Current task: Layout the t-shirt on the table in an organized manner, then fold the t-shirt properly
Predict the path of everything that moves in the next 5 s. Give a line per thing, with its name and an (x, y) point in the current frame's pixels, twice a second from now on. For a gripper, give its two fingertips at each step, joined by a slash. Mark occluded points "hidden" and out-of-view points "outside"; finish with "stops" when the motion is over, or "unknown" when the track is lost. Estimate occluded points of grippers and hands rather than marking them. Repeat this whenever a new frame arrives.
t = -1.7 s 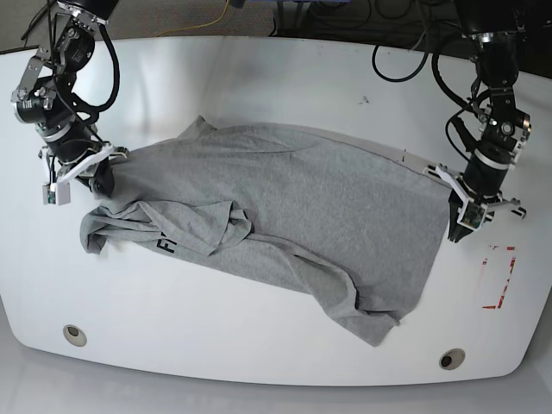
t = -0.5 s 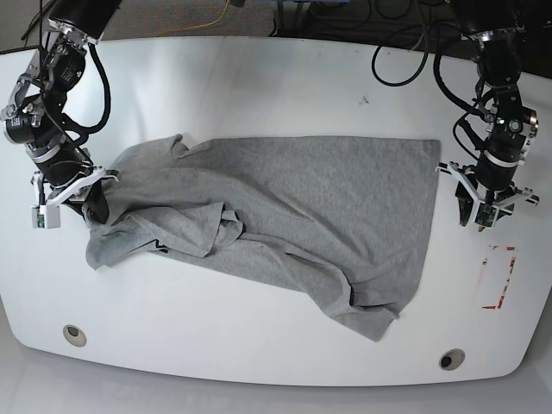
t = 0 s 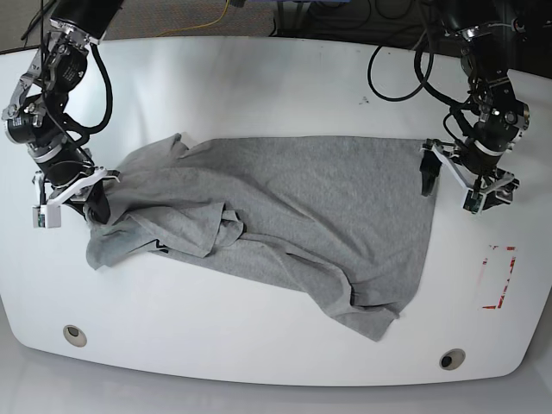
grey t-shirt: (284, 218) (284, 218) (284, 218) (283, 218) (282, 218) (281, 218) (280, 217) (280, 216) (278, 219) (259, 243) (259, 276)
robot's left gripper: (473, 213)/(429, 198) (469, 180)/(427, 166) (455, 158)/(415, 147) (434, 162)/(394, 150) (415, 164)/(380, 151) (400, 163)/(394, 161) (398, 167)/(396, 167) (416, 196)/(413, 196) (422, 212)/(419, 211) (446, 309)/(443, 308) (436, 391)/(434, 390)
robot's right gripper: (105, 224)/(102, 224) (105, 220)/(103, 219) (105, 220)/(103, 220) (105, 220)/(103, 219) (105, 220)/(103, 220) (105, 220)/(103, 220) (105, 219)/(103, 219) (108, 212)/(105, 212) (98, 209)/(96, 208) (75, 246)/(73, 246) (68, 307)/(67, 307)

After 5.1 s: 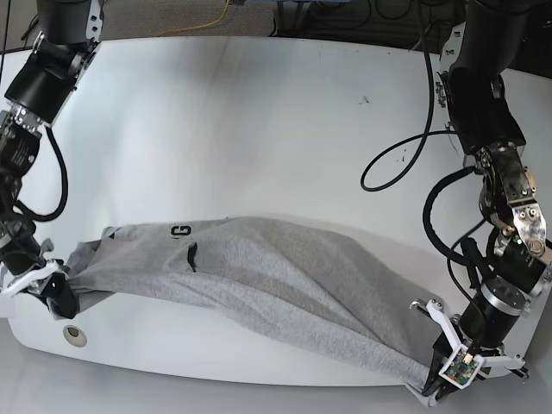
grey t-shirt: (262, 283) (278, 317) (273, 355) (272, 352) (254, 282) (266, 242) (286, 212) (288, 196) (289, 189) stops
robot's left gripper: (435, 399)/(432, 398) outside outside outside (472, 342)/(469, 340) (464, 229)/(462, 228) (470, 166)/(467, 165) (467, 136)/(465, 135) (467, 133)/(465, 132) (469, 148)/(467, 147) (472, 135)/(470, 134)
robot's right gripper: (69, 319)/(67, 319) (77, 386)/(75, 385) outside (46, 403)/(44, 403) (59, 281)/(57, 280) (106, 206)/(104, 206) (120, 163)/(118, 163) (128, 133)/(126, 133) (141, 113)/(140, 113) (131, 150)/(130, 150) (141, 123)/(139, 123)

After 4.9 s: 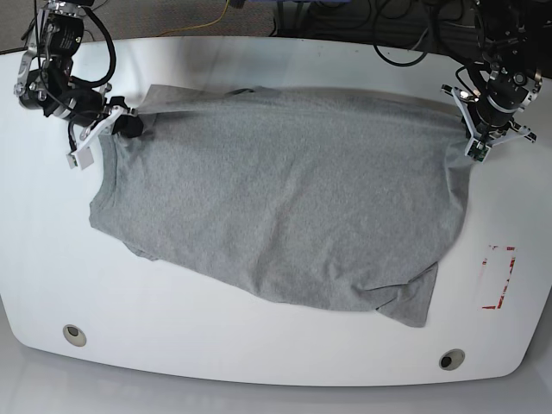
grey t-shirt: (290, 193) (289, 188) (288, 182) (287, 179) (287, 179) (288, 181) (289, 184) (291, 191) (293, 197) (291, 195) (289, 190)
robot's left gripper: (473, 142)/(471, 141) (473, 125)/(465, 120) (487, 133)/(462, 119) (493, 195)/(469, 185) (457, 229)/(454, 228) (447, 221)/(445, 221) (444, 215)/(442, 214) (442, 205)/(439, 205) (444, 208)/(442, 207) (445, 204)/(443, 204) (447, 209)/(444, 208)
robot's right gripper: (139, 133)/(137, 133) (146, 111)/(138, 111) (146, 111)/(120, 107) (135, 158)/(106, 160) (118, 161)/(117, 161) (135, 142)/(135, 142) (143, 147)/(143, 147) (142, 183)/(142, 183) (144, 195)/(144, 195) (141, 181)/(141, 181) (146, 152)/(146, 153)

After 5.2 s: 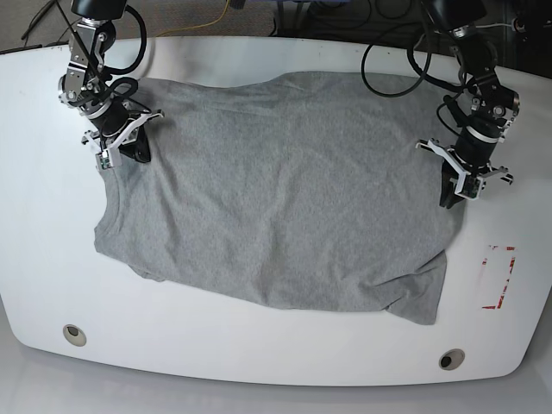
robot's left gripper: (447, 209)/(444, 208) (447, 208)/(444, 207) (463, 218)/(430, 206) (463, 211)/(430, 199) (465, 192)/(432, 182) (490, 190)/(458, 187) (500, 178)/(468, 176) (499, 177)/(467, 175) stops
robot's right gripper: (149, 151)/(149, 151) (143, 151)/(143, 151) (126, 160)/(99, 168) (101, 168)/(72, 172) (93, 140)/(66, 138) (106, 118)/(81, 116) (107, 104)/(83, 99) (118, 92)/(94, 89) (130, 97)/(113, 95) (132, 98)/(131, 98) (126, 113)/(124, 114)

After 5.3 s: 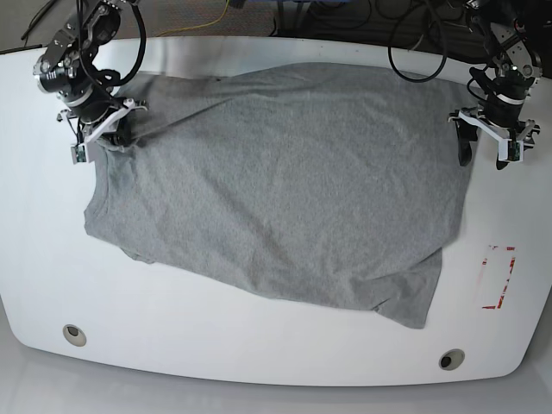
grey t-shirt: (286, 182) (290, 187) (293, 191) (295, 193) (298, 194) (298, 194) (298, 194) (298, 194) (298, 194) (297, 193) (293, 189)
robot's left gripper: (498, 171)/(466, 167) (500, 171)/(468, 168) (501, 171)/(469, 168) (501, 171)/(469, 168) (500, 172)/(468, 169) (501, 174)/(469, 171) (493, 177)/(461, 173) (489, 179)/(456, 173) stops
robot's right gripper: (125, 147)/(123, 148) (145, 169)/(144, 169) (144, 199)/(142, 199) (168, 214)/(167, 214) (194, 227)/(176, 229) (157, 198)/(125, 206) (149, 170)/(117, 180) (154, 154)/(123, 162) (152, 152)/(143, 154) (147, 146)/(146, 146) (141, 112)/(140, 112)

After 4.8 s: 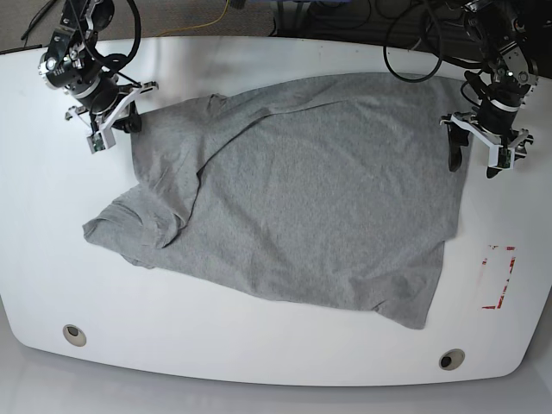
grey t-shirt: (295, 191) (289, 186) (285, 182) (283, 180) (283, 179) (282, 178) (282, 178) (282, 177) (282, 177) (280, 176) (271, 170)
robot's right gripper: (137, 132)/(136, 132) (151, 78)/(150, 78) (162, 50)/(161, 50) (136, 57)/(112, 56) (110, 108)/(70, 106) (118, 156)/(81, 154) (115, 165)/(83, 160) (141, 161)/(107, 160) (138, 149)/(130, 149) (116, 135)/(114, 135) (101, 119)/(100, 119)

